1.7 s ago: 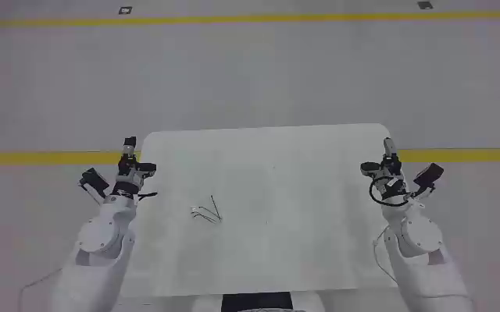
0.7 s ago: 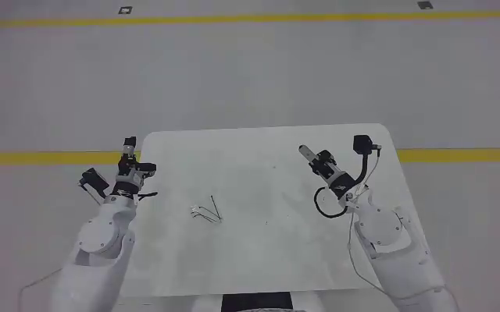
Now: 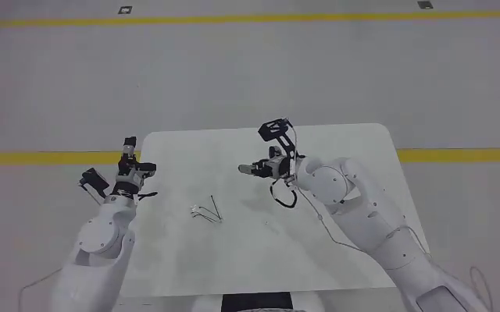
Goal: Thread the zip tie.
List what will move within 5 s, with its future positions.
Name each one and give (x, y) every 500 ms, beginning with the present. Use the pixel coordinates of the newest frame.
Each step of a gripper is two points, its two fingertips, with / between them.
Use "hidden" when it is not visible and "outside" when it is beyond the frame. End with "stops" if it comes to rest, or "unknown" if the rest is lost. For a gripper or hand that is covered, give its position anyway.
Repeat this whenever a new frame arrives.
robot's right gripper: (237, 169)/(271, 155) (235, 171)/(269, 154) (212, 202)/(239, 166) (211, 211)/(235, 174) (197, 235)/(214, 193) (190, 233)/(210, 194) (190, 240)/(213, 202) (189, 240)/(213, 202) (193, 237)/(216, 197) (191, 238)/(211, 197) (194, 234)/(206, 207)

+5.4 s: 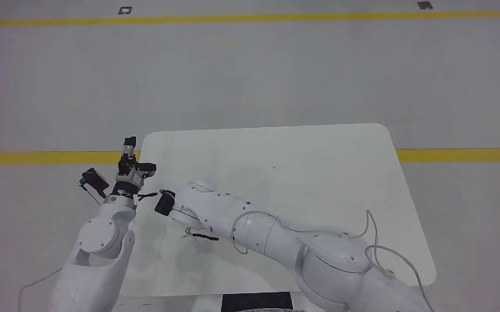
robot's right gripper: (203, 217)/(203, 216) (208, 219)/(210, 215) (208, 221)/(209, 219) (206, 224)/(209, 218) (207, 227)/(211, 219) (209, 228)/(212, 221) (211, 225)/(211, 225) stops

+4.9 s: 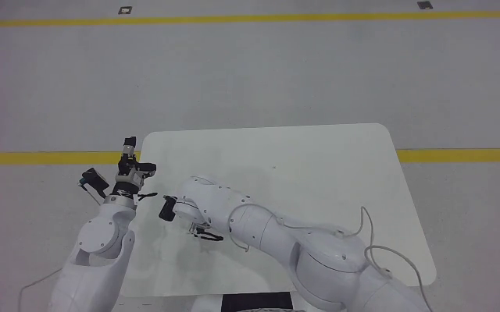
black zip tie: hidden hidden (201, 222) (201, 216) (200, 209) (198, 209) (189, 201) (187, 201) (187, 198) (189, 191) (191, 177)
robot's right gripper: (208, 225)/(208, 224) (209, 225)/(209, 225) (207, 223)/(208, 223) (205, 219)/(206, 219) (204, 213)/(205, 213) (201, 214)/(201, 213) (191, 207)/(192, 206) (189, 207)/(189, 207) (186, 208)/(186, 208) (191, 196)/(191, 197) (189, 192)/(189, 192)

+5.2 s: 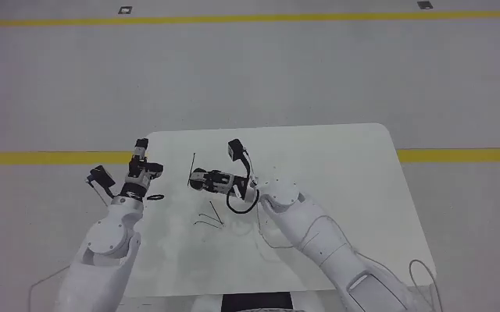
black zip tie: (191, 169) (195, 161) (198, 156) (201, 155) (204, 155) (203, 156) stops
robot's left gripper: (156, 165)/(143, 140) (164, 165)/(154, 141) (177, 167)/(169, 144) (179, 169)/(177, 155) (178, 170)/(177, 156) (187, 169)/(189, 158) (184, 170)/(189, 158) (192, 167)/(195, 162) (194, 167)/(196, 164) (197, 167)/(198, 167) (198, 168)/(198, 167)
robot's right gripper: (189, 176)/(189, 176) (191, 169)/(191, 169) (194, 160)/(194, 161) (198, 159)/(198, 160) (198, 160)/(198, 160) (192, 165)/(192, 165) (193, 165)/(193, 165) (198, 164)/(198, 164) stops

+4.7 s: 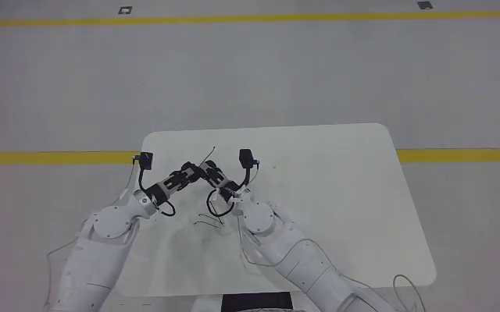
black zip tie: (205, 159) (206, 159) (200, 164) (197, 164) (193, 171) (189, 170) (186, 190) stops
robot's left gripper: (198, 167)/(198, 167) (198, 168)/(198, 168) (194, 167)/(195, 166) (191, 164)/(191, 164) (182, 173)/(182, 173) (178, 173)/(178, 173) (173, 190)/(173, 190) stops
robot's right gripper: (200, 163)/(200, 163) (200, 163)/(200, 163) (199, 160)/(203, 165) (204, 154)/(216, 172) (209, 163)/(216, 181) (212, 163)/(217, 181) (204, 182)/(208, 203) (213, 184)/(211, 205) (206, 184)/(207, 195) (202, 183)/(203, 190) (202, 185)/(203, 185)

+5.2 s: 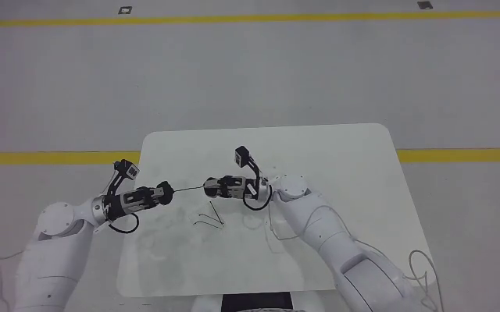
black zip tie: (187, 189) (189, 190) (191, 192) (195, 196) (194, 198) (198, 197) (202, 197) (203, 198) (202, 200) stops
robot's left gripper: (173, 190)/(173, 190) (173, 190)/(173, 190) (174, 195)/(166, 185) (172, 198)/(161, 184) (172, 198)/(161, 184) (172, 198)/(161, 184) (171, 191)/(171, 186) (168, 183)/(170, 182) (167, 181)/(179, 189) (170, 183)/(184, 194) (173, 181)/(194, 197)
robot's right gripper: (203, 184)/(203, 185) (203, 186)/(203, 186) (205, 190)/(205, 190) (206, 194)/(206, 195) (208, 197)/(208, 198) (212, 189)/(212, 190) (213, 193)/(213, 194) (215, 196)/(215, 197) (216, 199)/(216, 200) stops

